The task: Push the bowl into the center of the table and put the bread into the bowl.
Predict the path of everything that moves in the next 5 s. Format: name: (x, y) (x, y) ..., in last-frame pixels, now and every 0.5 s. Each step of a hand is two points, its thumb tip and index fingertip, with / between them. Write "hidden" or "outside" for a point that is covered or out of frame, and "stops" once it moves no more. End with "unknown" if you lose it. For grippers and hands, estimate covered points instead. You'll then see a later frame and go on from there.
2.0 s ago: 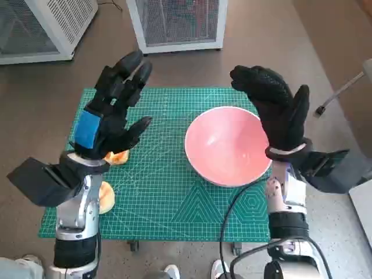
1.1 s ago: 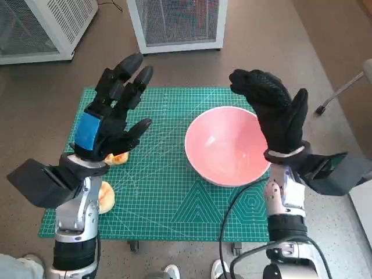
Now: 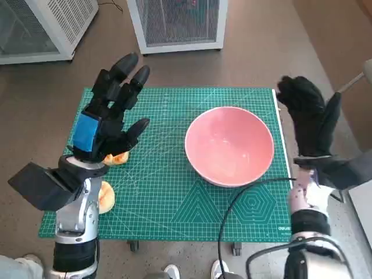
pink bowl: (229, 146) (229, 146) (229, 146) (229, 146) (208, 153) (199, 155) (185, 157) stops
left robot hand: (148, 120)/(148, 67) (147, 120)/(146, 67) (147, 120)/(148, 69) (144, 122)/(145, 73) (139, 127)/(139, 77) (134, 129)/(136, 80) (130, 130)/(130, 83) (130, 130)/(130, 83) (127, 130)/(126, 82) (120, 125)/(118, 76) (116, 119)/(113, 65)
right robot hand: (338, 94)/(283, 79) (337, 102)/(292, 93) (320, 109)/(280, 109) (296, 117)/(267, 114) (269, 115)/(242, 114) (260, 109)/(234, 109) (243, 102)/(217, 103) (240, 101)/(214, 104) (253, 92)/(224, 92) (278, 83)/(231, 74) (301, 89)/(228, 71)

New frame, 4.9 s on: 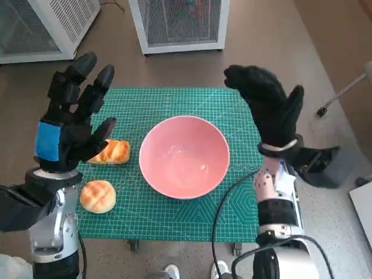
oblong bread roll: (105, 152) (105, 152) (105, 152) (105, 152) (105, 152) (105, 152) (105, 152) (105, 151) (105, 149) (105, 146) (107, 131)
left robot hand: (115, 119)/(112, 66) (120, 118)/(117, 62) (114, 120)/(103, 59) (105, 133)/(102, 69) (98, 149)/(96, 98) (100, 160)/(104, 113) (103, 164)/(103, 122) (105, 164)/(110, 127) (106, 164)/(115, 131) (106, 160)/(116, 129) (109, 147)/(118, 116)
right robot hand: (300, 87)/(228, 69) (303, 97)/(227, 78) (312, 102)/(232, 81) (317, 105)/(235, 83) (318, 105)/(235, 84) (319, 105)/(236, 83) (321, 105)/(238, 83) (321, 106)/(239, 83) stops

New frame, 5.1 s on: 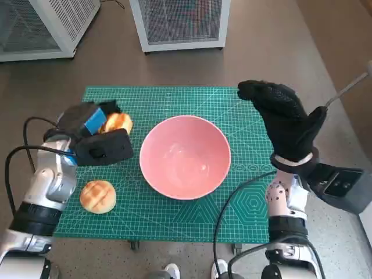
oblong bread roll: (108, 125) (131, 112) (176, 138) (178, 148) (186, 158) (188, 159) stops
left robot hand: (110, 142)/(119, 110) (127, 133)/(149, 96) (165, 156)/(200, 126) (174, 167)/(204, 132) (171, 169)/(202, 125) (135, 179)/(161, 123) (92, 190)/(110, 124) (81, 215)/(98, 148) (90, 225)/(103, 161) (93, 220)/(106, 166) (99, 215)/(110, 168)
right robot hand: (323, 108)/(239, 85) (322, 107)/(239, 86) (321, 107)/(239, 88) (323, 107)/(241, 87) (321, 108)/(239, 89) (320, 109)/(237, 89) (319, 109)/(235, 90) (313, 109)/(232, 91) (309, 108)/(229, 92) stops

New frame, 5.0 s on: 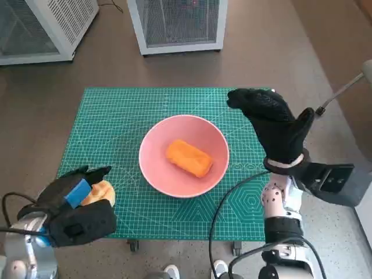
round bread bun: (97, 197) (97, 197) (97, 195) (90, 180) (107, 153) (157, 143) (176, 148) (171, 153) (169, 167) (171, 177) (171, 177)
left robot hand: (99, 215)/(110, 168) (100, 212)/(114, 175) (99, 209)/(114, 178) (92, 196)/(108, 164) (106, 170)/(126, 135) (153, 158)/(179, 126) (172, 163)/(199, 134) (168, 170)/(194, 136) (164, 172)/(189, 123) (159, 158)/(166, 95) (146, 132)/(126, 62)
right robot hand: (310, 109)/(230, 94) (314, 112)/(232, 96) (313, 114)/(232, 97) (312, 113)/(233, 97) (308, 111)/(230, 97) (307, 111)/(230, 98) (313, 114)/(234, 98) (316, 117)/(238, 99) (314, 116)/(236, 99) (314, 113)/(235, 96) (315, 105)/(235, 87)

